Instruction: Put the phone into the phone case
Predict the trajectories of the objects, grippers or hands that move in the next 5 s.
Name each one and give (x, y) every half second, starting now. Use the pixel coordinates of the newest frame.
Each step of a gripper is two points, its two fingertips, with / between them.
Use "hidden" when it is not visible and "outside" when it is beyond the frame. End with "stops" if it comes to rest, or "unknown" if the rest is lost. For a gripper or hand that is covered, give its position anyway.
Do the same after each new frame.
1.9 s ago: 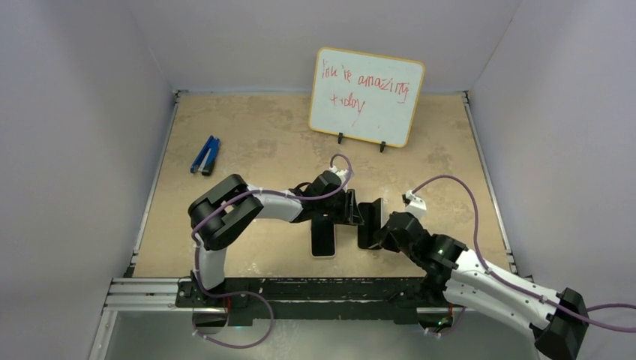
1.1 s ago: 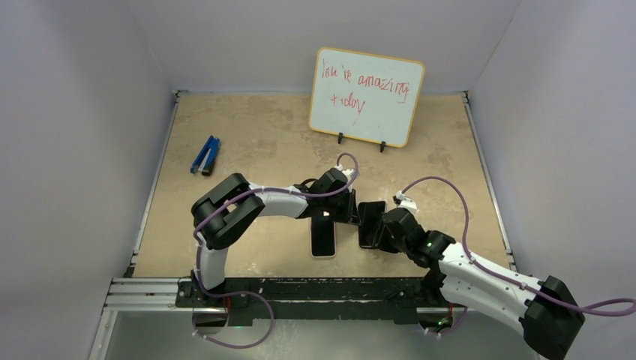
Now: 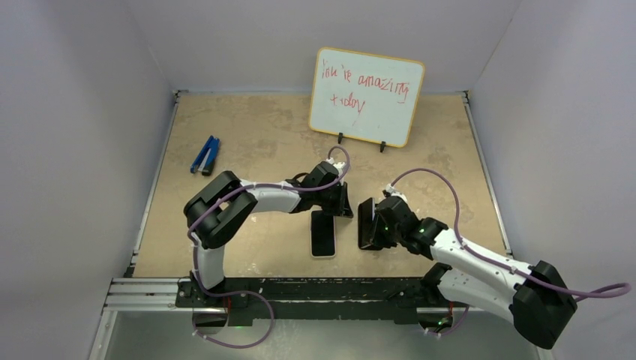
robot's right gripper: (365, 240)/(366, 240) (363, 244)/(376, 247) (372, 229)/(384, 232) (378, 219)/(388, 221) (379, 221)/(383, 222) (379, 222)/(380, 222) (371, 222)/(388, 225) (370, 224)/(386, 230) (365, 219)/(379, 227) (364, 215)/(376, 223) (359, 213)/(368, 220)

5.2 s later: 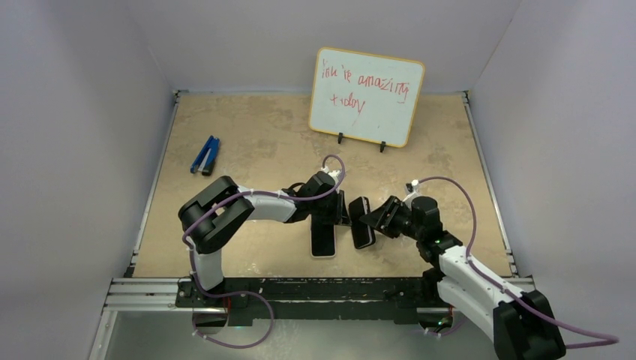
black phone: (361, 223) (362, 224) (362, 223) (362, 216) (356, 197) (353, 192) (353, 196) (347, 209) (344, 215) (344, 216) (342, 207)
black phone case: (363, 223) (363, 224) (363, 223) (362, 217) (356, 197) (353, 192) (353, 196) (347, 209) (344, 215) (344, 216) (342, 207)
robot's left gripper: (348, 223)/(351, 223) (347, 223)/(350, 223) (348, 223)/(351, 224) (338, 208)/(351, 208) (329, 195)/(343, 196) (343, 198)/(347, 197) (348, 200)/(348, 200) (339, 215)/(340, 217) stops
robot's right gripper: (360, 218)/(367, 223) (365, 225)/(365, 225) (365, 225)/(366, 226) (366, 218)/(366, 218) (362, 197)/(362, 197) (358, 195)/(358, 195) (356, 195)/(358, 195) (354, 188)/(358, 188) (352, 192)/(355, 191) stops

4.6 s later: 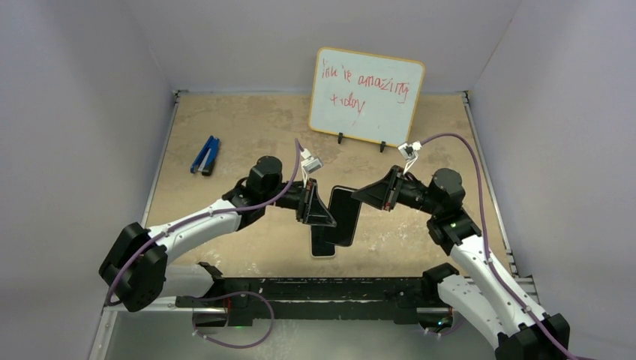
black phone: (344, 216) (342, 205) (342, 203) (343, 206) (343, 210) (343, 213) (341, 217) (339, 227) stops
black phone case: (344, 216) (342, 205) (342, 203) (343, 206) (343, 210) (343, 213) (341, 217) (339, 227) stops
robot's left gripper: (335, 220)/(336, 222) (335, 213)/(336, 215) (337, 205)/(338, 206) (337, 204)/(338, 206) (324, 186)/(332, 191) (337, 190)/(338, 192) (337, 194)/(338, 195) (337, 204)/(337, 205) stops
robot's right gripper: (352, 194)/(353, 193) (352, 195)/(354, 192) (351, 195)/(352, 193) (349, 193)/(349, 193) (349, 205)/(349, 204) (350, 209)/(350, 209) (349, 209)/(349, 208) (349, 199)/(349, 196) (347, 202)/(348, 199) stops

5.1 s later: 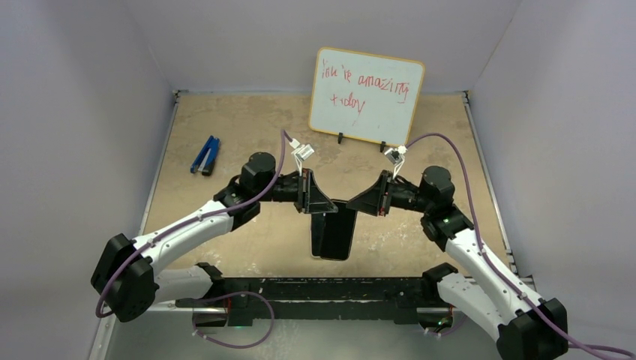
black phone: (339, 230) (338, 223) (340, 218) (334, 207) (330, 196) (329, 198) (329, 200) (328, 208) (327, 216) (325, 210) (332, 183)
black phone case: (339, 230) (338, 223) (340, 218) (334, 207) (330, 196) (329, 198) (329, 200) (328, 208) (327, 216) (325, 210) (332, 183)
robot's left gripper: (336, 206)/(337, 207) (336, 196)/(337, 196) (332, 195)/(334, 195) (315, 182)/(316, 182) (317, 176)/(318, 176) (317, 179)/(318, 179) (316, 179)/(317, 179) (319, 185)/(320, 185) (321, 194)/(321, 194) (318, 192)/(322, 192) (309, 204)/(313, 196)
robot's right gripper: (347, 203)/(348, 201) (346, 212)/(350, 209) (348, 210)/(348, 210) (346, 216)/(350, 215) (345, 213)/(347, 213) (343, 213)/(345, 213) (342, 218)/(342, 218) (340, 215)/(344, 216) (335, 207)/(338, 207) (332, 204)/(332, 204) (341, 179)/(341, 179)

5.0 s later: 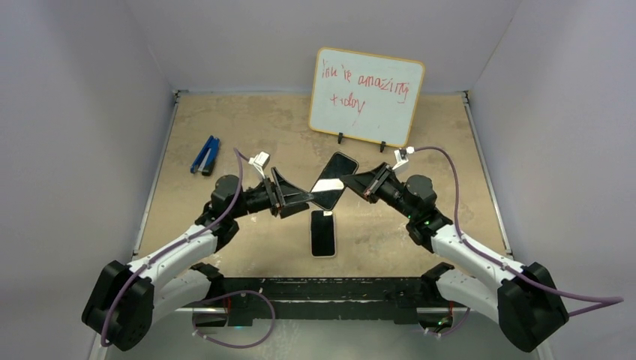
black phone: (333, 181) (335, 177) (335, 177) (337, 181) (339, 197) (351, 224) (359, 234) (364, 235) stops
black phone case: (333, 181) (335, 177) (335, 177) (337, 181) (339, 197) (351, 224) (359, 234) (364, 235) stops
robot's left gripper: (309, 204)/(313, 196) (323, 205)/(326, 194) (326, 201)/(328, 197) (325, 205)/(326, 204) (308, 204)/(324, 194) (287, 187)/(312, 191) (279, 184)/(305, 191) (275, 180)/(302, 187) (262, 172)/(290, 176) (246, 157)/(275, 162) (242, 157)/(271, 161)
robot's right gripper: (342, 178)/(342, 178) (343, 174)/(343, 174) (344, 175)/(344, 175) (346, 181)/(346, 181) (347, 195)/(347, 195) (355, 215)/(356, 216) (361, 225)/(363, 225) (361, 220)/(377, 221) (364, 187)/(389, 189) (381, 172)/(406, 175) (387, 166)/(411, 170)

